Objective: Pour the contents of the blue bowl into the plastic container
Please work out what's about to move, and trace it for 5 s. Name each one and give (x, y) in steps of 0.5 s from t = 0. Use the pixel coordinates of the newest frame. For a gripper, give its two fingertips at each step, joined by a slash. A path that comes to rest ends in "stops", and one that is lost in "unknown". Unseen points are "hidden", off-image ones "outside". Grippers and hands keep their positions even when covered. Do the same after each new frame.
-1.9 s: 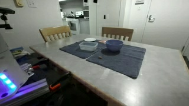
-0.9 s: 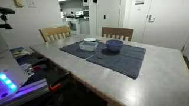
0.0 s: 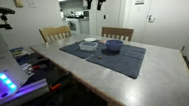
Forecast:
gripper: (99, 10)/(90, 9) (112, 13)/(102, 13) (125, 21)/(114, 19) (126, 30)/(115, 27) (124, 38)/(115, 34) (123, 41)/(114, 37) (123, 43)/(115, 40) (123, 47)/(116, 43) (122, 49)/(115, 45) (120, 51)/(116, 48) (118, 49)/(117, 49)

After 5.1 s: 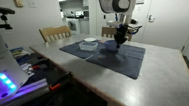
blue bowl: (113, 46) (111, 44) (112, 39) (111, 36) (107, 35) (101, 33) (96, 34) (93, 36) (91, 37) (88, 36) (87, 34)
gripper: (118, 48)/(117, 48) (117, 46)/(117, 46) (119, 40)/(118, 40) (117, 35)/(117, 35) (112, 35)/(112, 34) (106, 31)/(106, 31) (100, 33)/(100, 33) (98, 35)/(98, 35) (93, 34)/(92, 35) (91, 34)/(91, 34) (89, 31)/(89, 31)

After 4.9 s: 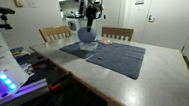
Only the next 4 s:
blue bowl: (87, 35) (86, 33) (86, 33) (86, 33) (86, 33) (85, 33) (85, 33) (86, 32) (87, 31)
gripper: (89, 32)/(89, 32) (88, 29)/(88, 29) (88, 29)/(88, 30) (89, 29)/(88, 30) (88, 29)/(88, 29) (87, 29)/(87, 29) (88, 27)/(88, 28) (90, 27)/(90, 28) (92, 25)/(92, 26)

